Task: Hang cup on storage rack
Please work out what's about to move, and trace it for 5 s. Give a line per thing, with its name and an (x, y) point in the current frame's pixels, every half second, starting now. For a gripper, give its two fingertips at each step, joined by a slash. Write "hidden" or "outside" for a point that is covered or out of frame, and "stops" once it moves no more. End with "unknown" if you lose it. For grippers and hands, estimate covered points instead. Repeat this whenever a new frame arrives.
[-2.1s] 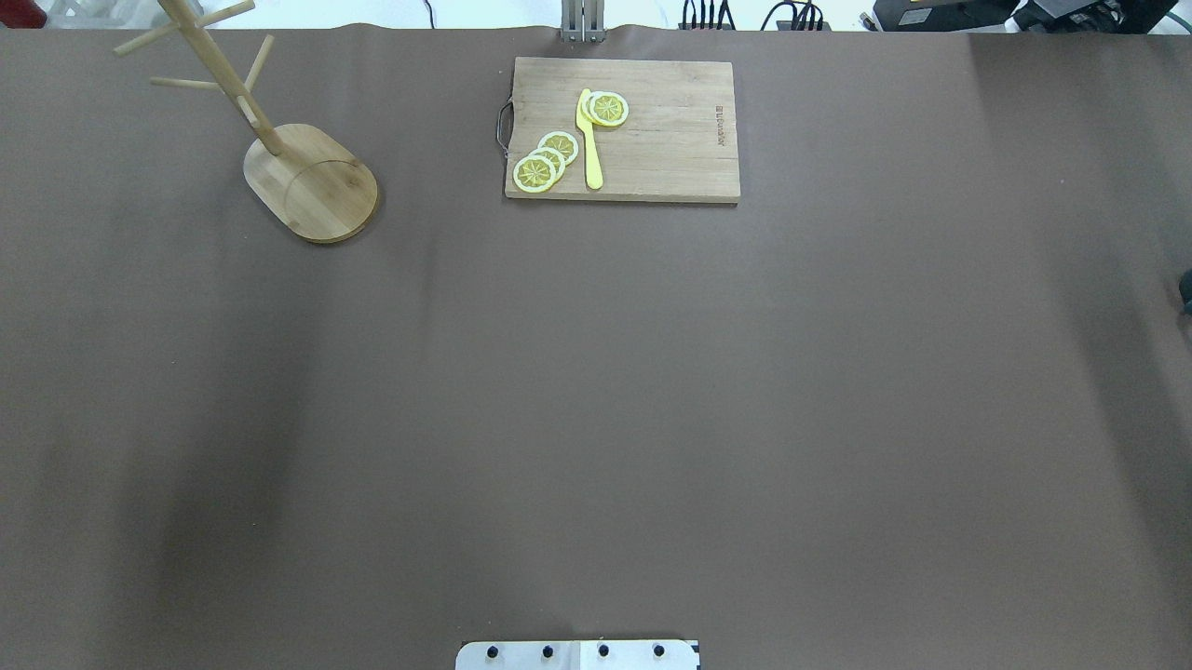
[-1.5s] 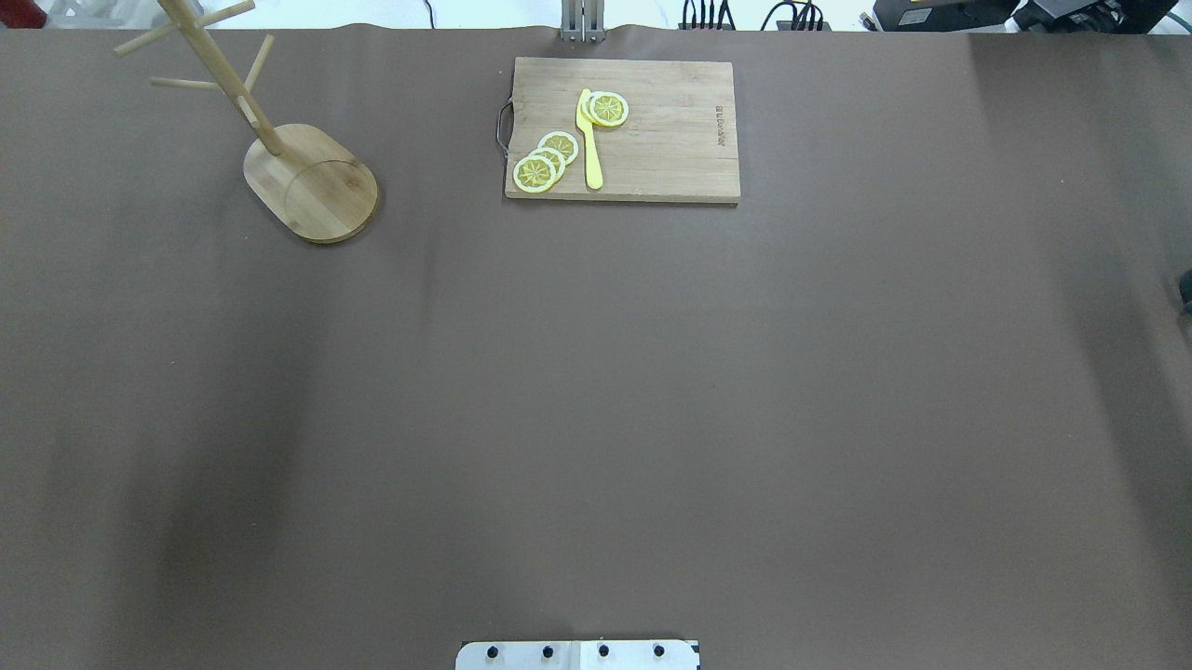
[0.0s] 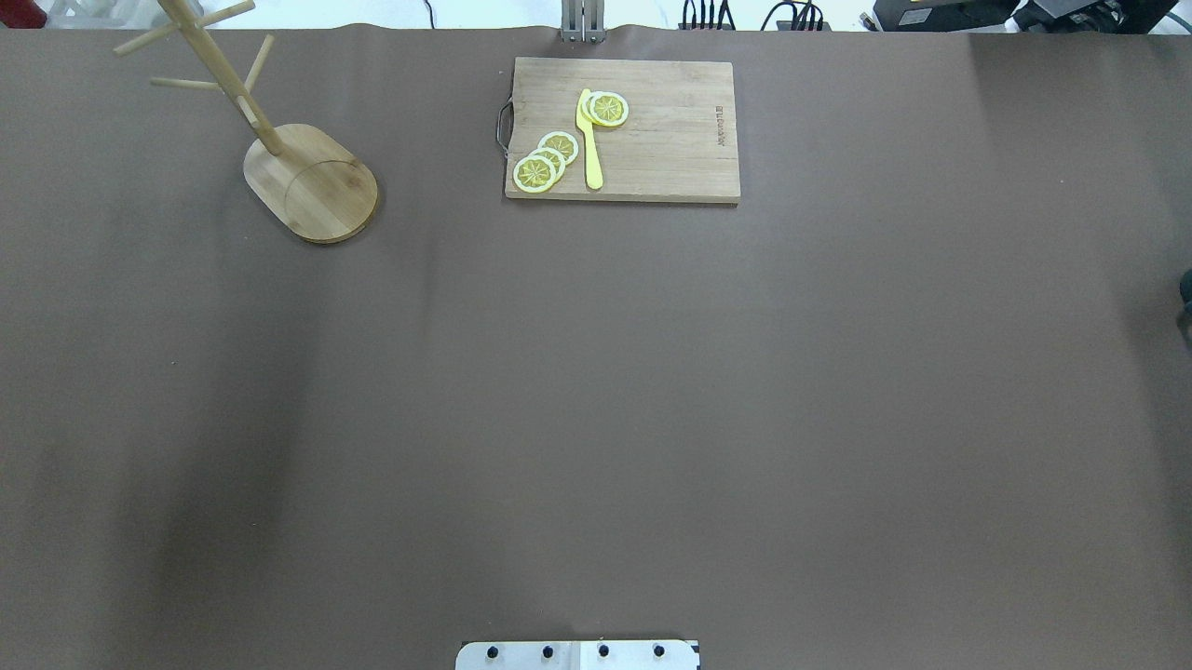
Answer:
dark teal cup: (1190, 292) (1190, 292) (1190, 292) (1190, 292) (1190, 292) (1190, 292) (1182, 248) (1096, 229) (953, 271) (797, 328) (683, 374)
robot's right gripper: outside outside outside outside outside outside outside (1128, 229)/(1131, 230) (995, 267)/(998, 268) (839, 346)/(842, 346) (697, 390)/(701, 391)

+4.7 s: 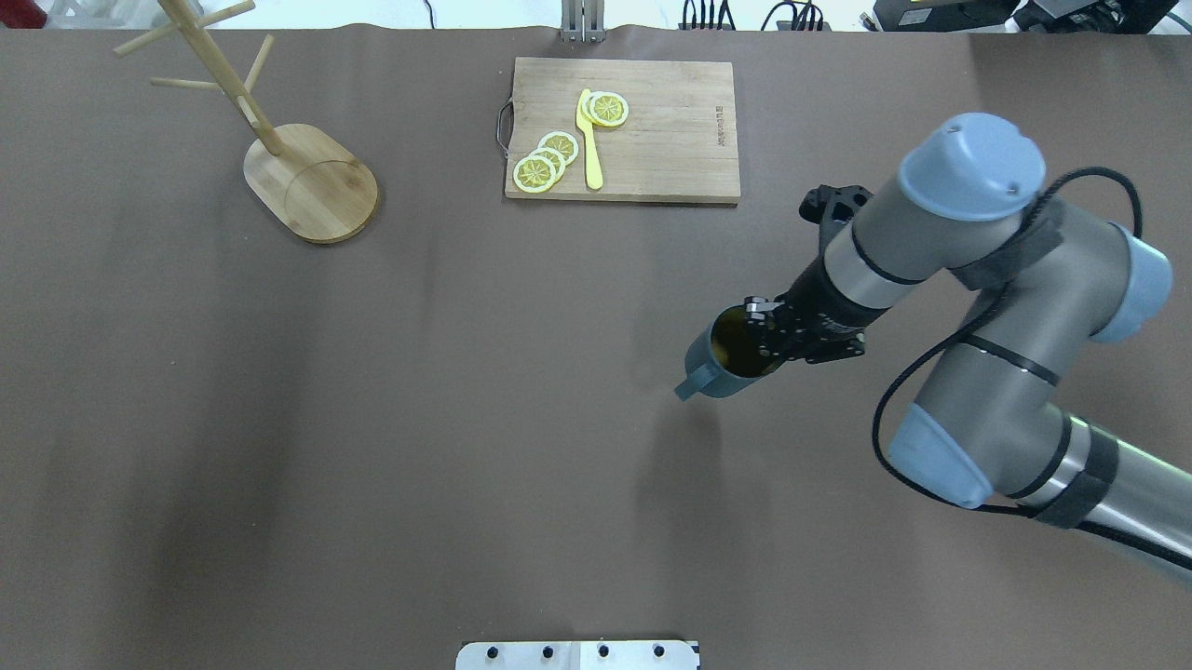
dark teal cup: (732, 352) (647, 391) (603, 410) (589, 416) stops
robot's left gripper: outside outside outside outside outside outside outside (6, 226)/(30, 269) (189, 252)/(215, 302) (306, 300)/(334, 352) (398, 368)/(435, 424)
robot's right gripper: (762, 365)/(765, 366) (674, 408)/(677, 409) (625, 424)/(629, 425) (620, 433)/(624, 434) (619, 434)/(625, 436) (596, 414)/(642, 432) (635, 345)/(707, 379) (738, 310)/(811, 337) (822, 300)/(896, 320) (925, 284)/(1002, 293) (1013, 281)/(1090, 283)

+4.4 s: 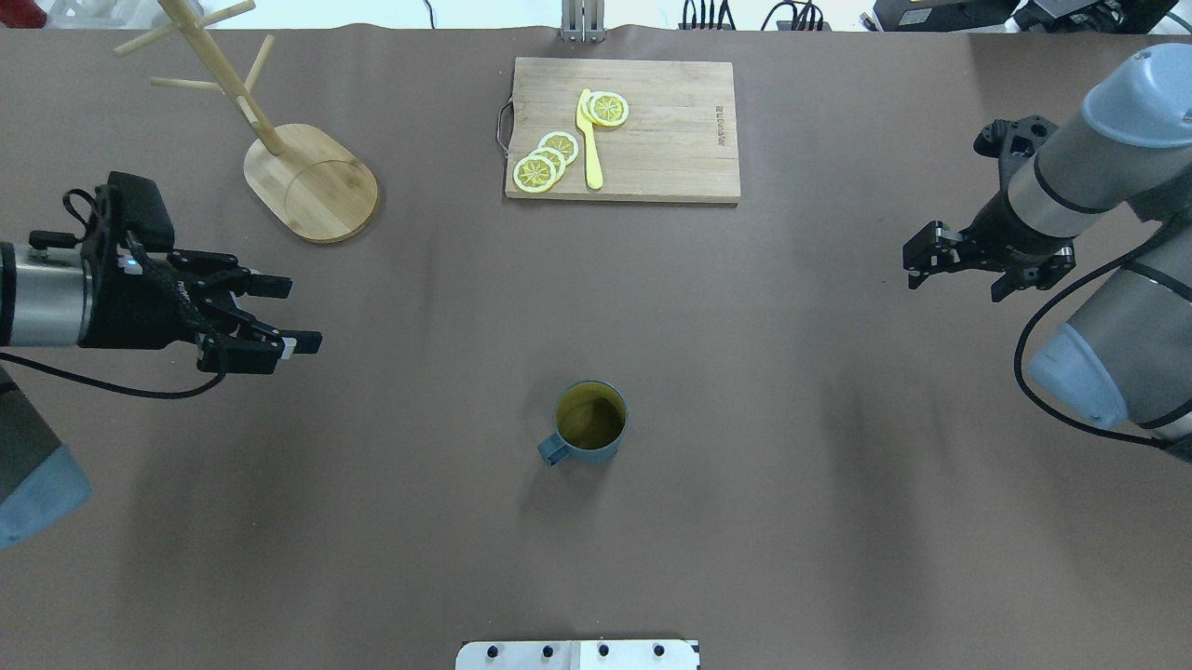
robot's left gripper: (292, 292)/(319, 344) (387, 359)/(423, 415) (456, 406)/(501, 463) (490, 415)/(537, 469) (509, 427)/(556, 481) (525, 431)/(566, 477) (530, 433)/(570, 477) (532, 427)/(570, 471) (534, 425)/(567, 463) (550, 437)/(561, 449) (554, 434)/(564, 446)
robot's right gripper: (912, 284)/(988, 295) (1001, 282)/(1078, 284) (1078, 282)/(1154, 280) (1103, 284)/(1178, 280) (1126, 281)/outside (1128, 283)/outside (1126, 283)/outside stops

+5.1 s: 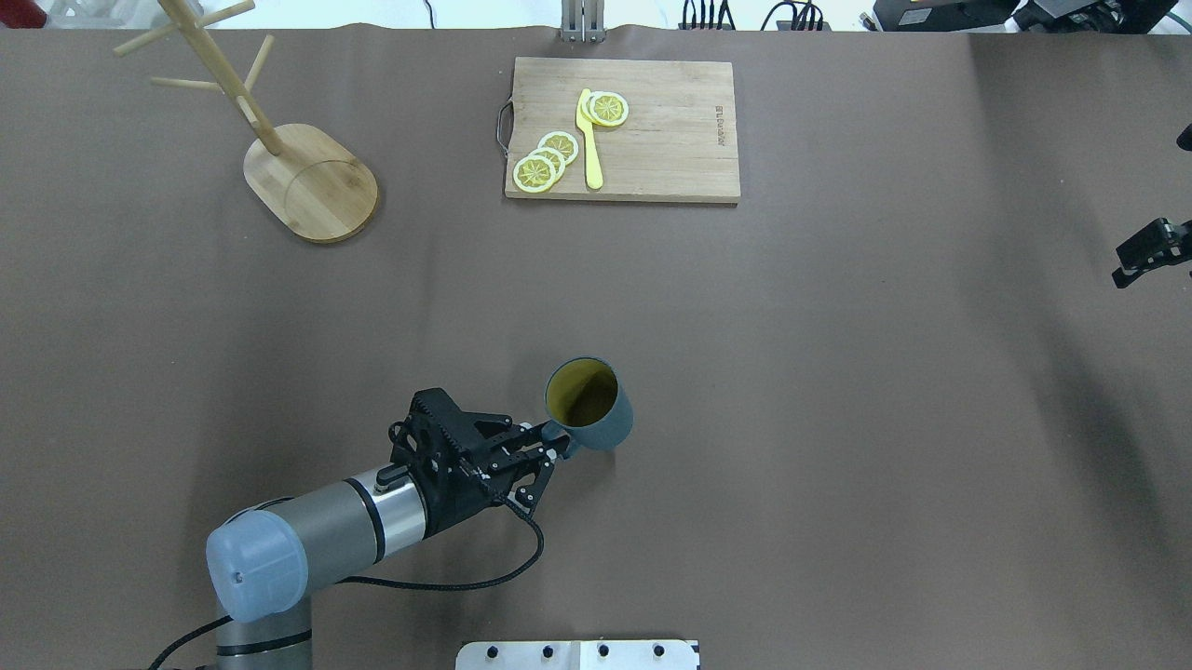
dark teal cup: (589, 404) (533, 315) (478, 226) (427, 150) (385, 99) (344, 64) (309, 29) (295, 14) (287, 9) (274, 13) (257, 7)
robot's left gripper: (551, 425)/(562, 437) (516, 343)/(527, 352) (444, 245)/(454, 249) (382, 162)/(390, 158) (356, 126)/(361, 115) (316, 89)/(316, 73) (282, 54)/(276, 36) (271, 42)/(263, 23) (267, 41)/(258, 22) (254, 41)/(244, 22) (233, 28)/(220, 10)
robot's right gripper: (1119, 283)/(1190, 281) (1119, 282)/(1190, 280) (1119, 280)/(1190, 278) (1115, 271)/(1187, 267) (1110, 261)/(1183, 256) (1108, 255)/(1181, 251) stops

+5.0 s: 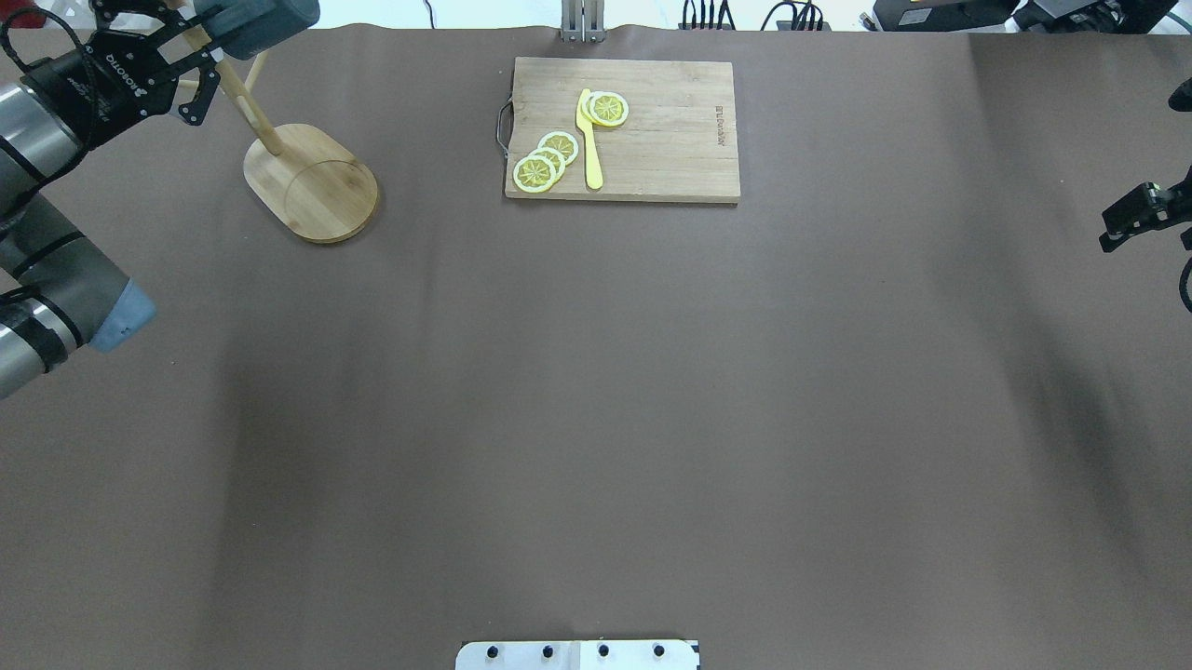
dark teal cup: (257, 7) (250, 9) (250, 14) (250, 21) (251, 29) stops
robot's left gripper: (234, 29)/(221, 11) (228, 28)/(214, 10) (229, 36)/(215, 18) (226, 41)/(213, 24) (226, 45)/(212, 28) (231, 55)/(205, 22) (228, 88)/(165, 11) (180, 112)/(114, 34) (108, 145)/(60, 86) (54, 152)/(47, 128) outside/(13, 142)

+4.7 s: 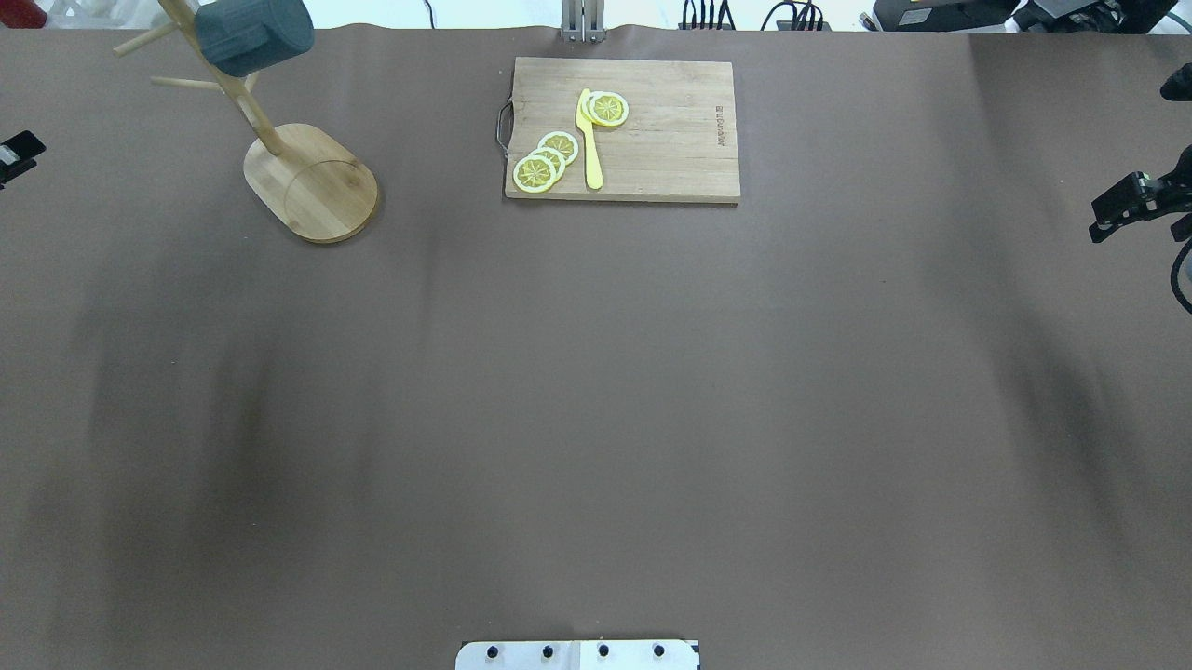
robot's left gripper: (26, 152)/(37, 140) outside outside outside outside outside outside outside outside outside outside
robot's right gripper: (1095, 237)/(1170, 236) (1097, 236)/(1173, 234) (1099, 237)/(1176, 236) (1103, 244)/(1179, 243) (1110, 252)/(1187, 251) (1112, 249)/(1189, 247) (1130, 255)/outside (1186, 249)/outside outside outside outside

